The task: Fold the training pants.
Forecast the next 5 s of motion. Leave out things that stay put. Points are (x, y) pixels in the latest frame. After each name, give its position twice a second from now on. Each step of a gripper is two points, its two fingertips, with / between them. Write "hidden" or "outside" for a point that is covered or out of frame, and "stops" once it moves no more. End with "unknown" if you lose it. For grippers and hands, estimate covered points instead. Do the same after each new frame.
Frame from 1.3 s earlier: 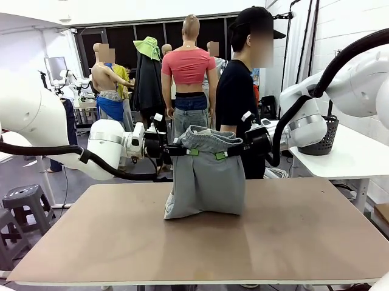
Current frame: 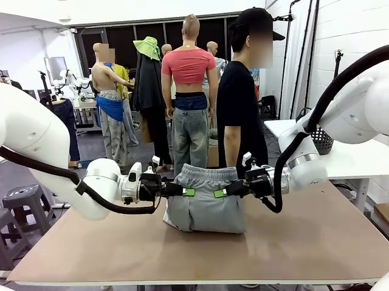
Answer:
robot's left gripper: (192, 193)/(192, 193) (196, 186)/(196, 187) (197, 187)/(196, 187) (195, 187)/(194, 188) (195, 194)/(194, 195) (194, 192)/(193, 194) (195, 194)/(195, 195) (195, 195)/(195, 196) (194, 193)/(192, 196) (186, 185)/(182, 195) (169, 174)/(163, 188)
robot's right gripper: (211, 195)/(211, 195) (213, 189)/(213, 188) (212, 189)/(212, 188) (210, 189)/(210, 187) (210, 197)/(210, 195) (210, 195)/(209, 194) (209, 196)/(209, 194) (209, 196)/(209, 194) (213, 199)/(211, 192) (228, 198)/(221, 184) (244, 188)/(235, 174)

